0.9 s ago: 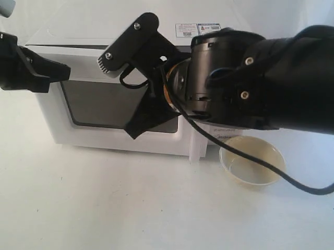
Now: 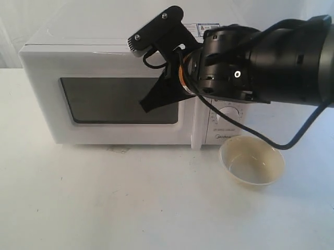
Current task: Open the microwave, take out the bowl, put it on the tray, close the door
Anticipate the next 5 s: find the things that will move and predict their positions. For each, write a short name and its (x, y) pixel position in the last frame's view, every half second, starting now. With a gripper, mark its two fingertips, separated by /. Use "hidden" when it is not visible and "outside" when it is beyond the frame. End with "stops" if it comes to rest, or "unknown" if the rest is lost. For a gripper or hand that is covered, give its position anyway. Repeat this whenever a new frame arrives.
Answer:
robot's right gripper: (175, 77)/(175, 77) (168, 76)/(168, 76) (193, 63)/(193, 63) (198, 57)/(198, 57) (217, 29)/(217, 29) outside outside outside outside outside outside

